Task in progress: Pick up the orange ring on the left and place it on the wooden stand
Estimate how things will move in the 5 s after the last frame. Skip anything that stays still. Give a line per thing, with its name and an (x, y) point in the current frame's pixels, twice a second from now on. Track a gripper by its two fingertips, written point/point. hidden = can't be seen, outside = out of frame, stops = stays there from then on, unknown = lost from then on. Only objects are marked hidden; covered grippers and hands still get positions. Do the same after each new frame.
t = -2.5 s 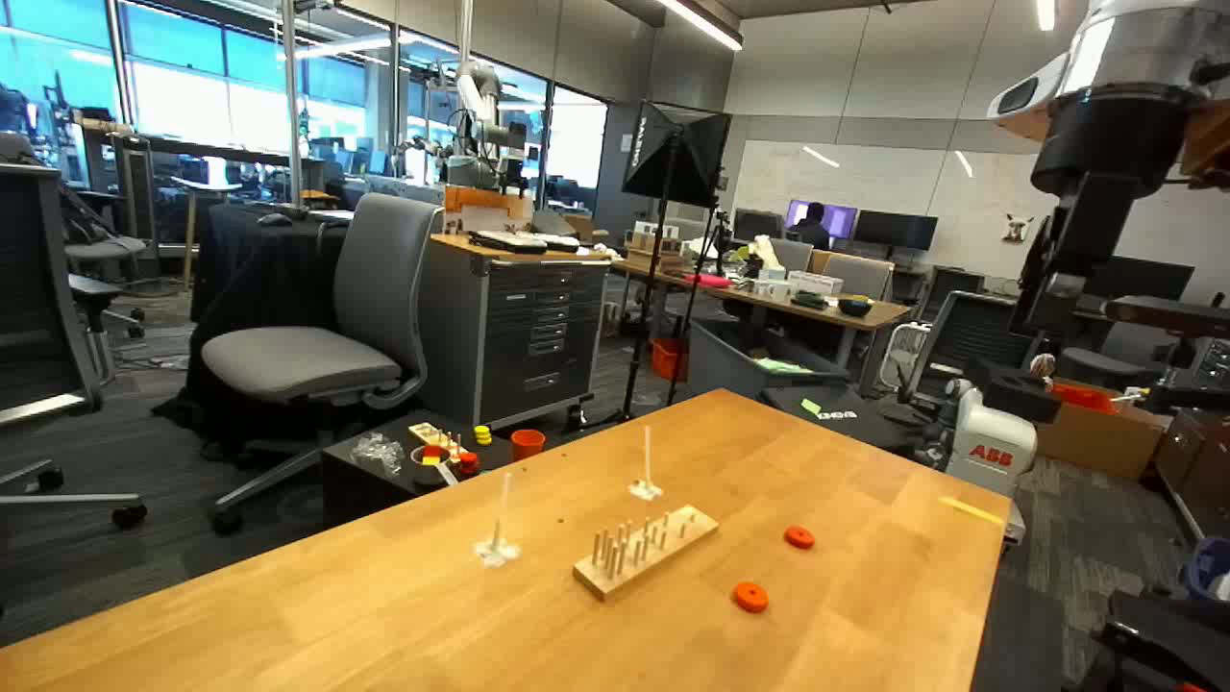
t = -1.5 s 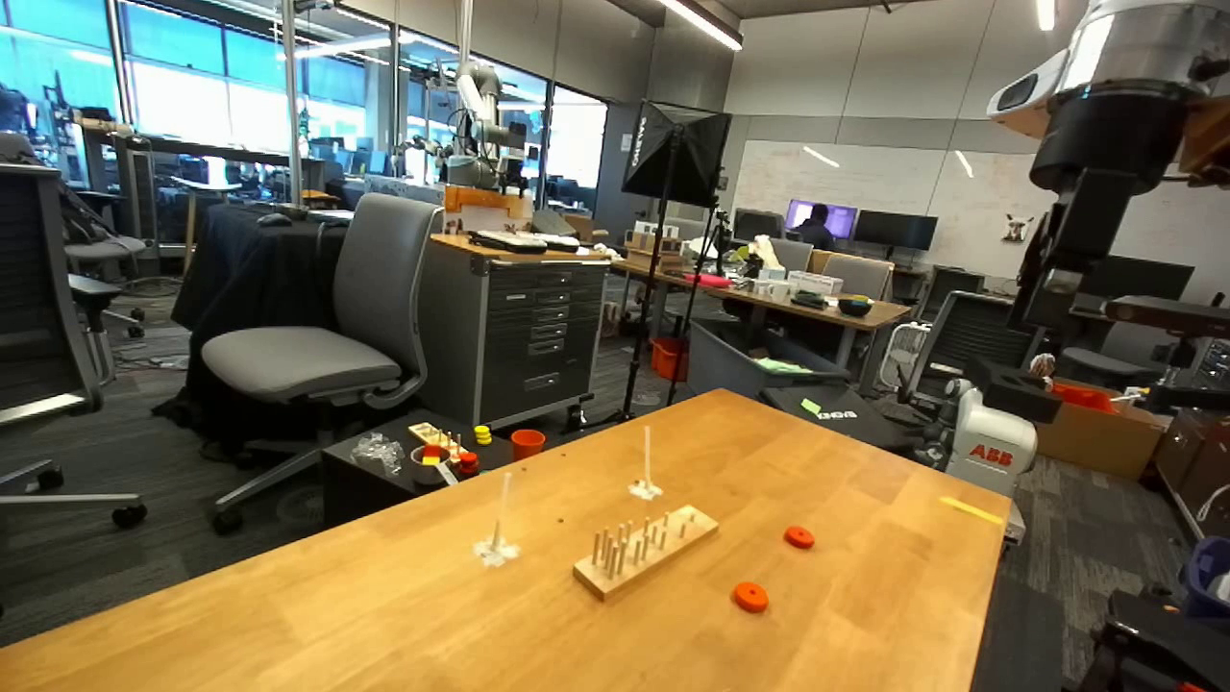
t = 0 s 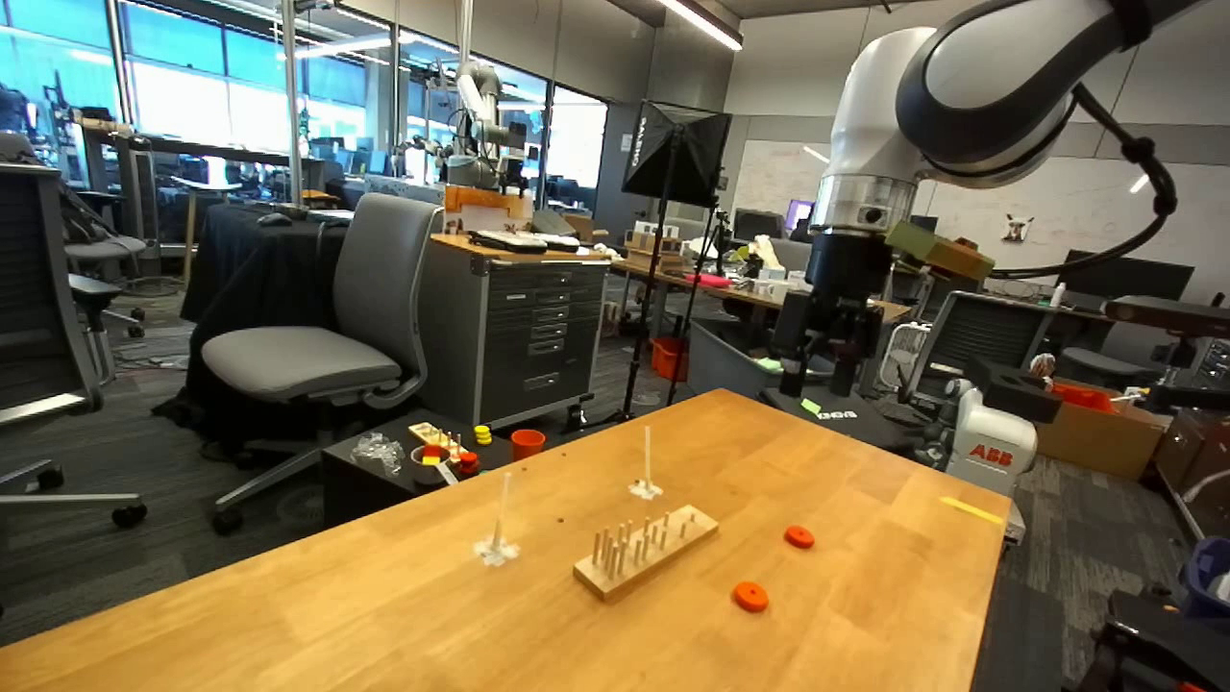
gripper: (837, 395)/(792, 397) (837, 403)/(790, 406) (829, 436)/(781, 442) (814, 467)/(763, 479) (808, 509)/(757, 531) (805, 542)/(758, 573) (795, 550)/(750, 583) (783, 557)/(741, 590) (782, 567)/(740, 602) (776, 581)/(737, 618) (763, 592)/(735, 620)

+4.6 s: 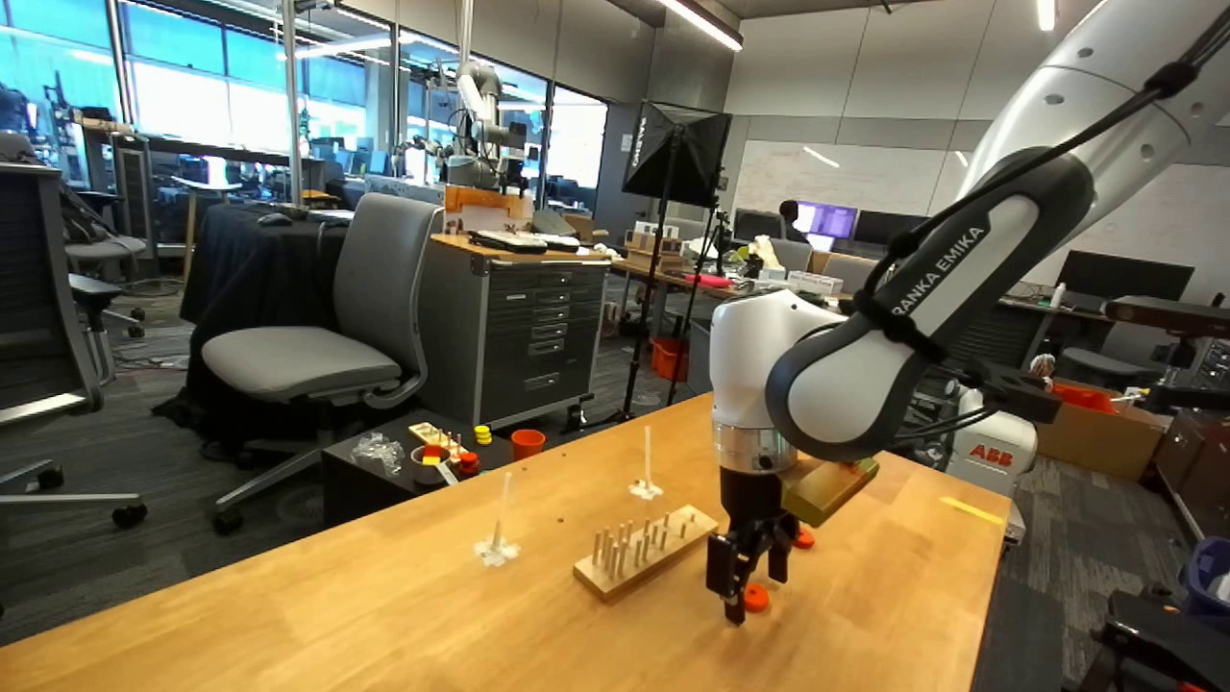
orange ring: (750, 598) (750, 598) (746, 591) (727, 528) (710, 492) (696, 486) (690, 490) (686, 496) (686, 507) (688, 512) (688, 518)
gripper: (776, 581)/(736, 619) (760, 593)/(736, 617) (756, 589)/(738, 606) (738, 528)/(717, 536) (720, 490)/(699, 494) (707, 486)/(683, 489) (702, 492)/(677, 495) (700, 497)/(675, 501) (700, 510)/(676, 514) (702, 514)/(677, 518) (702, 521)/(677, 526)

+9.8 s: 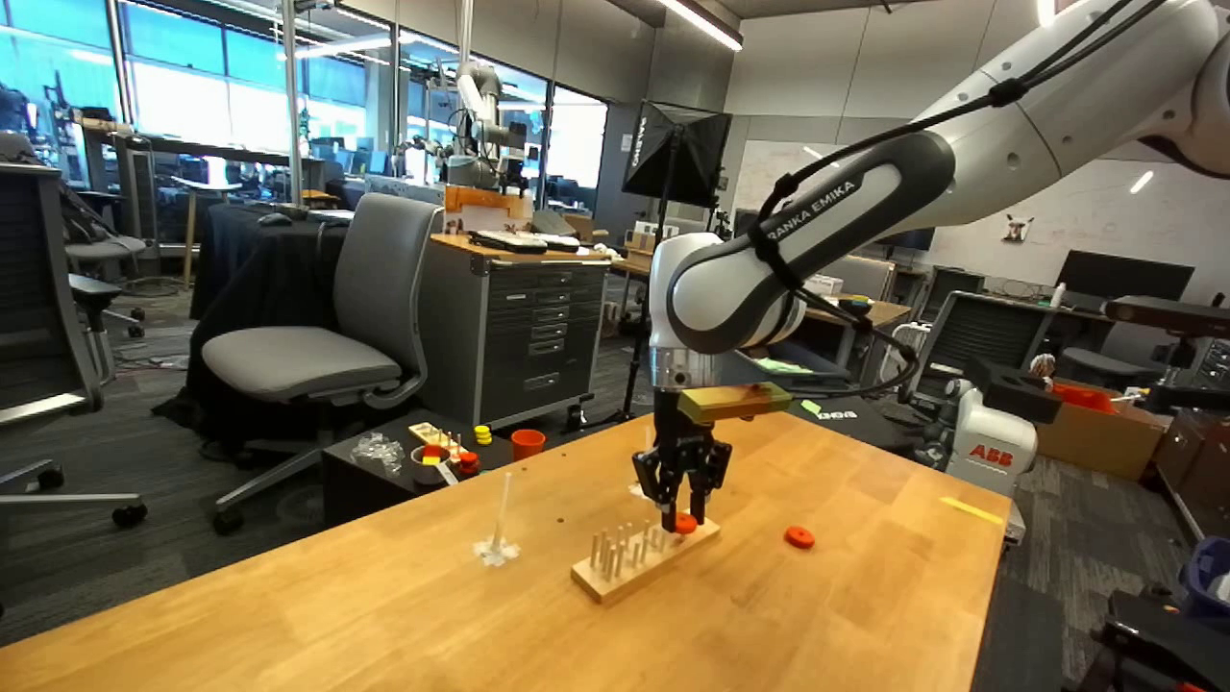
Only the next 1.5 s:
gripper: (696, 523)/(672, 530) (708, 541)/(684, 549) (723, 536)/(679, 552) (733, 482)/(680, 497)

